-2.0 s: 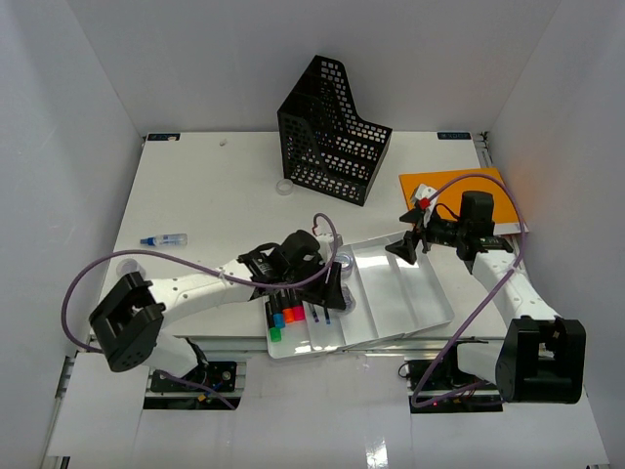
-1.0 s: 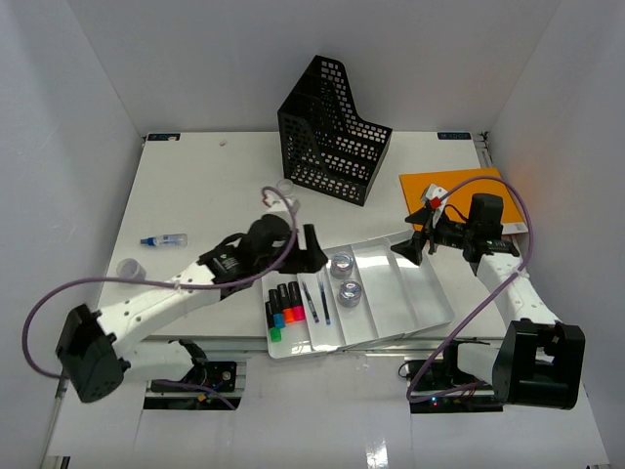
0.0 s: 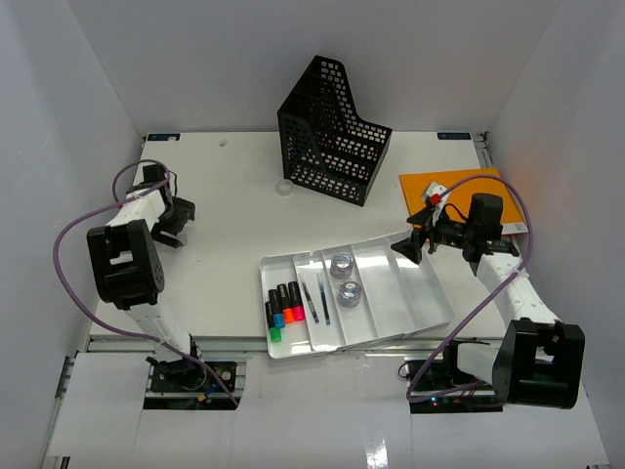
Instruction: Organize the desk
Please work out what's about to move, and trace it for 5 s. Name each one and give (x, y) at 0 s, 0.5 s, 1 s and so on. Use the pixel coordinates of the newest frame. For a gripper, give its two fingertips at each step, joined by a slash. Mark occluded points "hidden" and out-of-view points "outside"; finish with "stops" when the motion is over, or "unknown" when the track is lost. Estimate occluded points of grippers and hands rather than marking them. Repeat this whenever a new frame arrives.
clear jar of paper clips: hidden hidden (130, 271) hidden hidden (188, 259) (302, 273) (337, 318) hidden (355, 314) (355, 314)
robot's left gripper: (180, 245)/(190, 221) (169, 256)/(183, 233) (136, 269)/(150, 241) (132, 283)/(146, 257) (129, 280)/(138, 263) (168, 249)/(180, 230) (304, 288)/(320, 289) (339, 308)/(359, 316) (344, 308)/(365, 318) (342, 301)/(372, 315) (257, 258)/(287, 256)
robot's right gripper: (391, 244)/(407, 220) (391, 244)/(407, 220) (391, 245)/(406, 221) (390, 246)/(406, 223) (390, 246)/(406, 223) (391, 246)/(407, 223) (394, 245)/(410, 222) (397, 245)/(413, 222) (397, 245)/(413, 222) (396, 248)/(411, 224) (352, 248)/(345, 217)

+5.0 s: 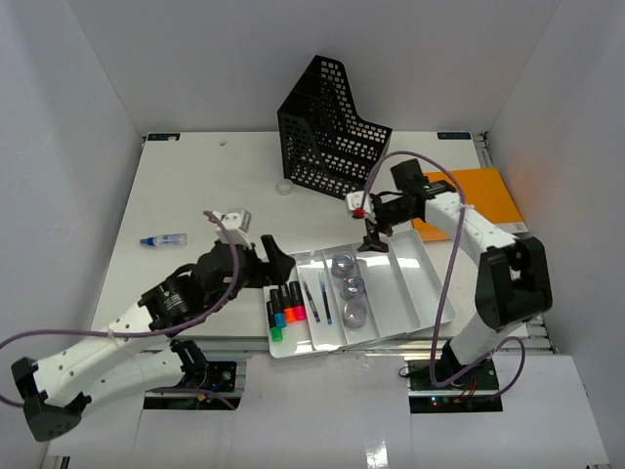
clear tape roll: (284, 187) hidden hidden hidden hidden hidden hidden hidden hidden hidden (372, 258)
robot's left gripper: (264, 260)/(294, 260) (233, 243)/(266, 237) (221, 244)/(253, 237) (218, 255)/(250, 246) (220, 268)/(251, 256) (216, 268)/(246, 254) (216, 272)/(246, 259) (217, 277)/(247, 264) (222, 276)/(248, 260) (201, 255)/(219, 232) (178, 249)/(193, 223)
robot's right gripper: (357, 249)/(352, 217) (290, 212)/(284, 185) (283, 206)/(283, 185) (285, 205)/(285, 197) (292, 218)/(292, 214) (292, 215)/(288, 189) (287, 213)/(283, 184) (290, 208)/(289, 198) (298, 217)/(298, 210) (363, 251)/(365, 244) (368, 274)/(376, 247)

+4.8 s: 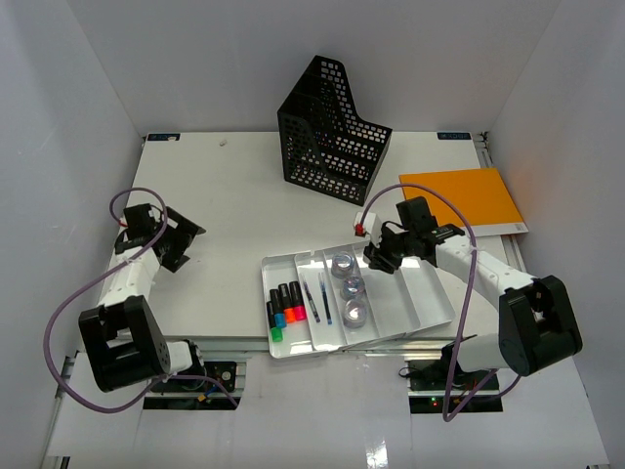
clear bottle with blue cap: hidden hidden (166, 239) (173, 238) (278, 220) (368, 239) (411, 257) (424, 272) stops
robot's left gripper: (188, 255)/(203, 230) (161, 249)/(174, 222) (163, 247)/(170, 230) (171, 244)/(176, 234) (258, 213)/(264, 207) (374, 252)/(382, 248) (414, 261)/(423, 257) (412, 268)/(433, 260) (366, 238)/(390, 232) (306, 230)/(332, 234) (285, 250)/(309, 253)
robot's right gripper: (369, 267)/(372, 254) (372, 266)/(382, 237) (376, 266)/(386, 237) (379, 266)/(390, 236) (400, 247)/(419, 221) (428, 222)/(458, 205) (439, 218)/(474, 205) (436, 223)/(470, 209) (436, 213)/(466, 188) (440, 262)/(443, 231) (444, 247)/(445, 219)

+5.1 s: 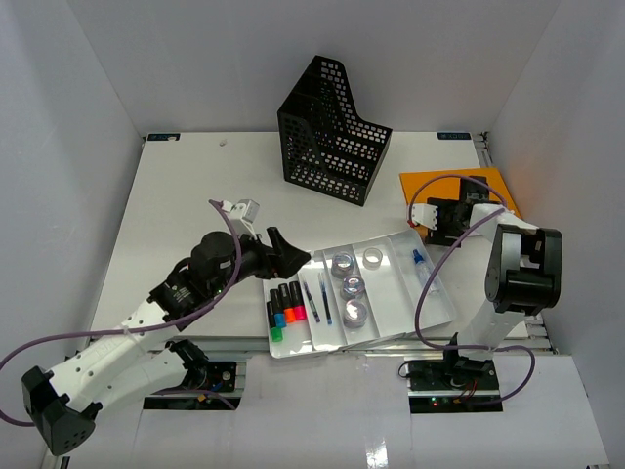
orange folder: (461, 202) (461, 196) (458, 198) (454, 204) (450, 204) (449, 203) (447, 191) (449, 183) (441, 171) (355, 89) (355, 99)
robot's left gripper: (285, 253)/(309, 255) (309, 248)/(333, 247) (354, 209)/(377, 200) (385, 205)/(405, 192) (407, 204)/(418, 194) (411, 206)/(413, 204) (416, 183)/(418, 181) (416, 179)/(418, 176) (411, 164)/(414, 161) (366, 95)/(370, 87) (344, 77)/(348, 69)
robot's right gripper: (443, 240)/(444, 215) (441, 226)/(441, 223) (442, 219)/(443, 217) (437, 215)/(437, 214) (427, 221)/(427, 220) (421, 230)/(432, 206) (398, 231)/(416, 202) (419, 203)/(434, 190) (424, 184)/(426, 182) (382, 115)/(384, 112) (364, 91)/(366, 88)

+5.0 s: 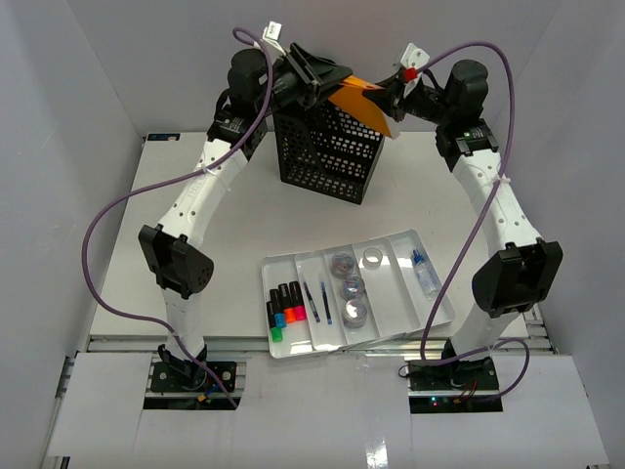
orange folder: (355, 99) (361, 99) (359, 103) (350, 113) (340, 123) (340, 114) (339, 122) (327, 139) stops
robot's left gripper: (344, 77)/(348, 69) (329, 69)/(335, 55) (303, 56)/(311, 43) (239, 79)/(257, 70) (219, 175)/(244, 169) (201, 202)/(227, 195) (200, 210)/(225, 201) (212, 215)/(239, 207) (223, 231)/(250, 234) (234, 250)/(258, 259) (235, 253)/(258, 265)
robot's right gripper: (364, 91)/(366, 88) (387, 92)/(388, 90) (388, 95)/(388, 94) (380, 104)/(381, 103) (368, 109)/(368, 108) (369, 97)/(369, 96) (367, 113)/(367, 111) (372, 132)/(385, 112) (410, 192)/(438, 175) (432, 221)/(466, 208) (442, 229)/(479, 220)

